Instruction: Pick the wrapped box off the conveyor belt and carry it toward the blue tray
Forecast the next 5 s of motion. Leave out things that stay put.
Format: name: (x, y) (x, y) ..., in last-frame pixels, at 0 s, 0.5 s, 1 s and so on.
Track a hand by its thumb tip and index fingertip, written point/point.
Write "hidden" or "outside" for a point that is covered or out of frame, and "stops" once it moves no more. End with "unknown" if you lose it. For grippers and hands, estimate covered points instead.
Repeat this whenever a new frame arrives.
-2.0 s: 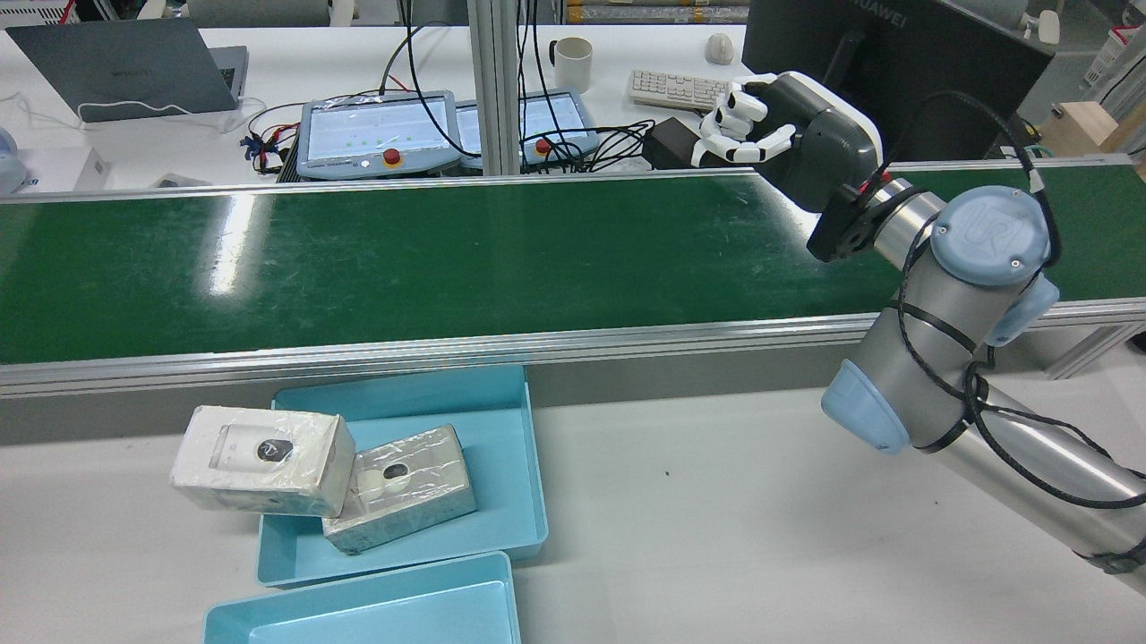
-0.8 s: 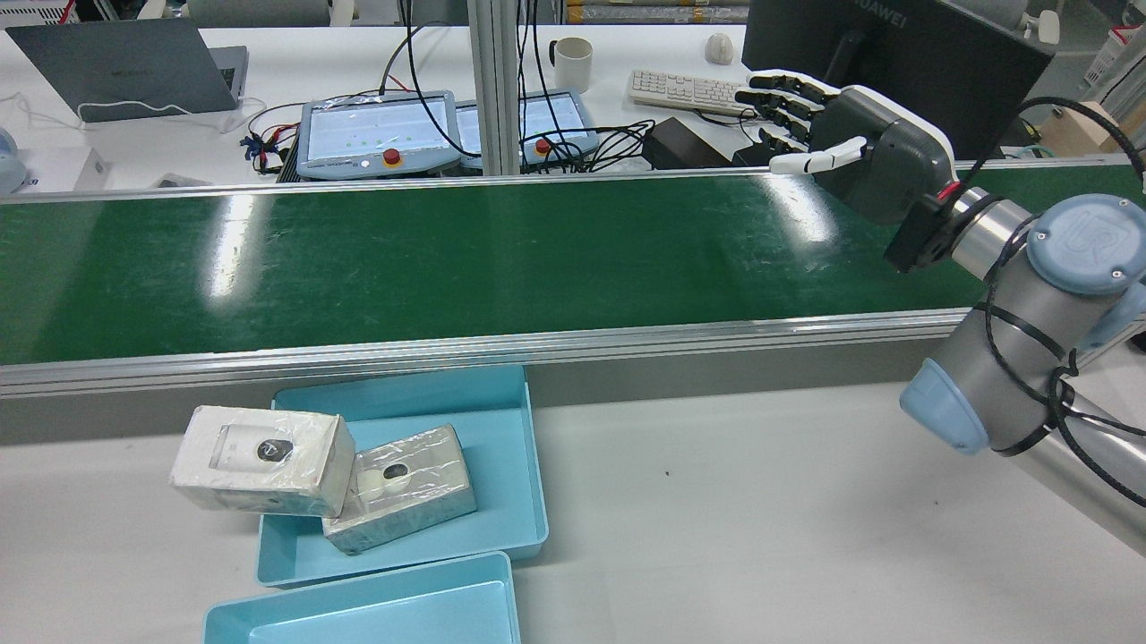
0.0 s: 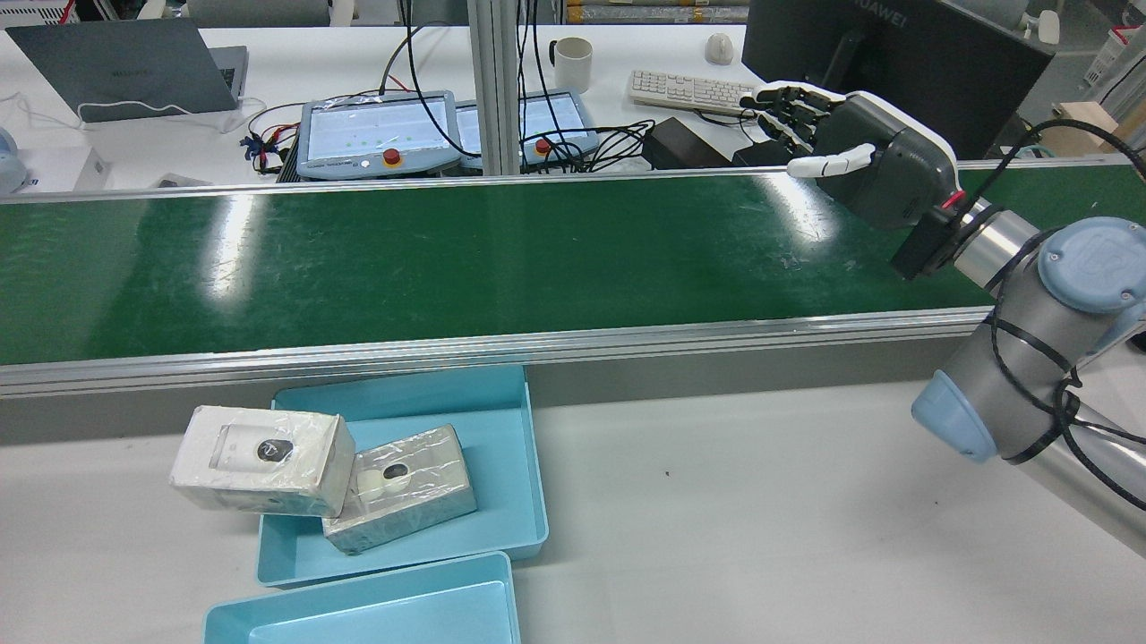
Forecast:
plastic-wrapped white box: hidden hidden hidden hidden (0, 218) (0, 217) (4, 216) (25, 216) (45, 214) (68, 213) (95, 211)

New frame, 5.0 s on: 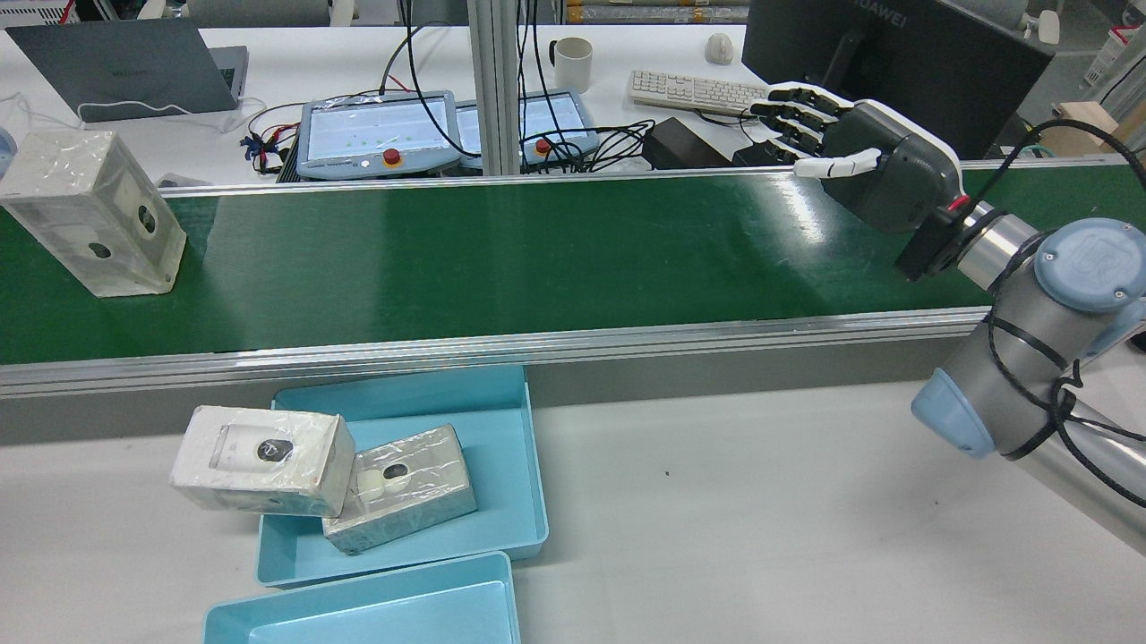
plastic-wrapped white box: (97, 211) (126, 211) (156, 209) (185, 208) (217, 206) (246, 206) (276, 204) (306, 203) (337, 202) (366, 202) (393, 200)
five-fingered robot hand: (795, 170)/(768, 95) (765, 151)/(745, 85) (710, 136)/(700, 70) (655, 165)/(652, 98) (622, 183)/(623, 111) (612, 181)/(610, 107) (613, 182)/(610, 110) (617, 185)/(612, 111) stops

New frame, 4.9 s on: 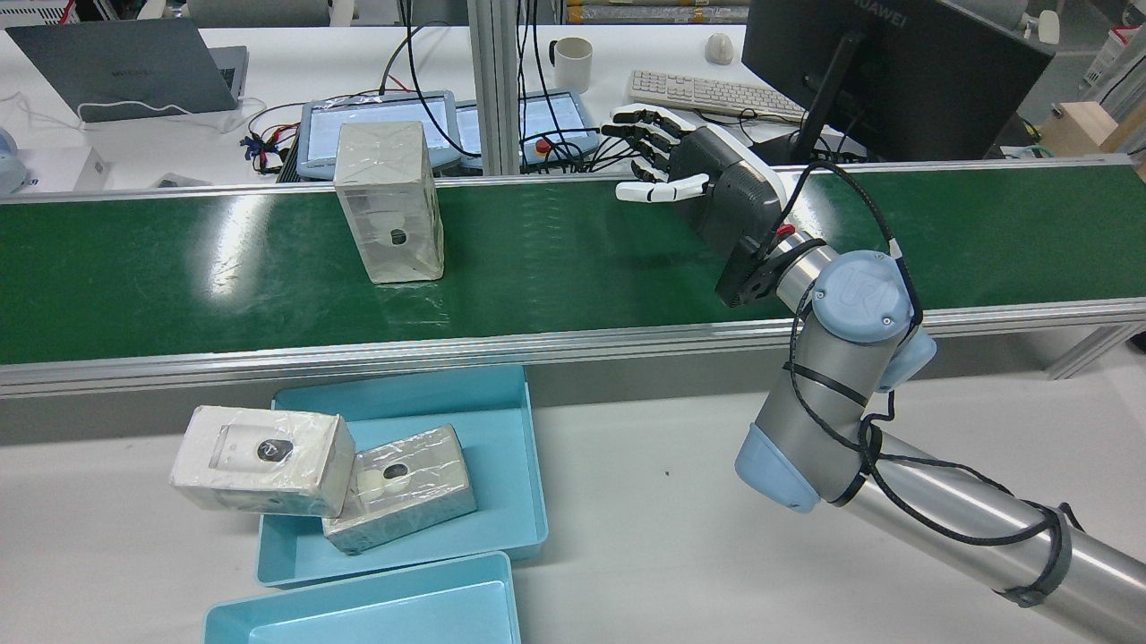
plastic-wrapped white box: (389, 200) (417, 199) (446, 198) (476, 197) (503, 197) (533, 195) (562, 195) (587, 193) (591, 198) (558, 242) (525, 286)
five-fingered robot hand: (616, 191)/(612, 116) (611, 188)/(607, 115) (606, 187)/(603, 116) (603, 195)/(600, 126) (598, 206)/(594, 136) (596, 211)/(593, 136) (595, 209)/(593, 131) (593, 207)/(593, 134) (578, 212)/(588, 143) (549, 262)/(556, 166) (520, 313)/(525, 190)

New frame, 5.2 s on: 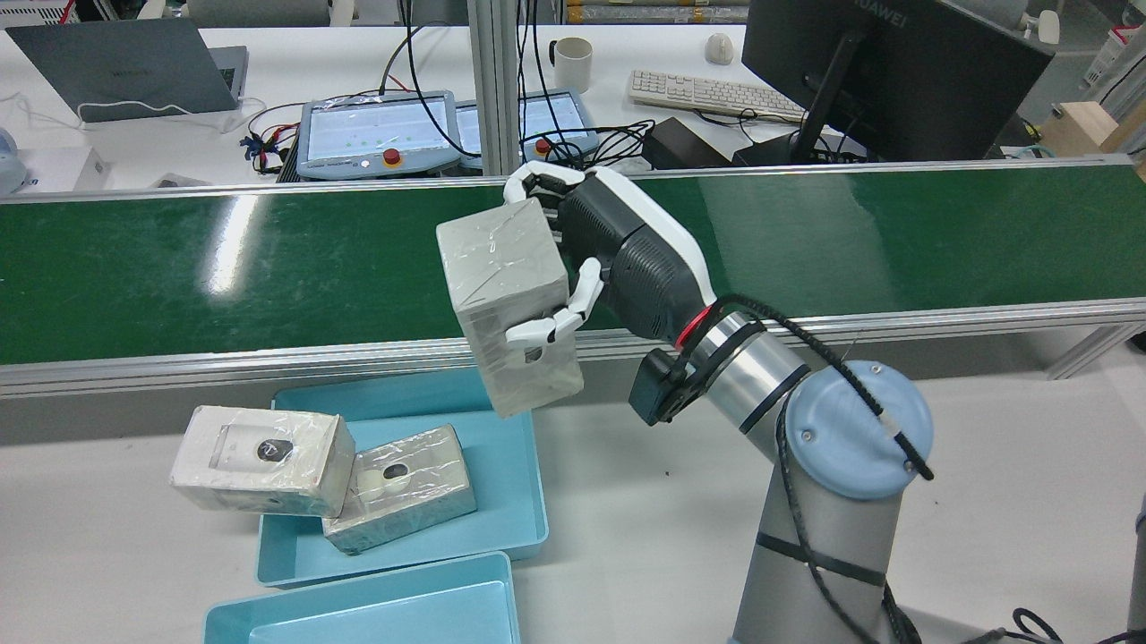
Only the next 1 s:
plastic-wrapped white box: (510, 306) (465, 365) (420, 424)
five-fingered robot hand: (507, 336)/(510, 200) (468, 386)/(458, 249) (429, 436)/(405, 297)

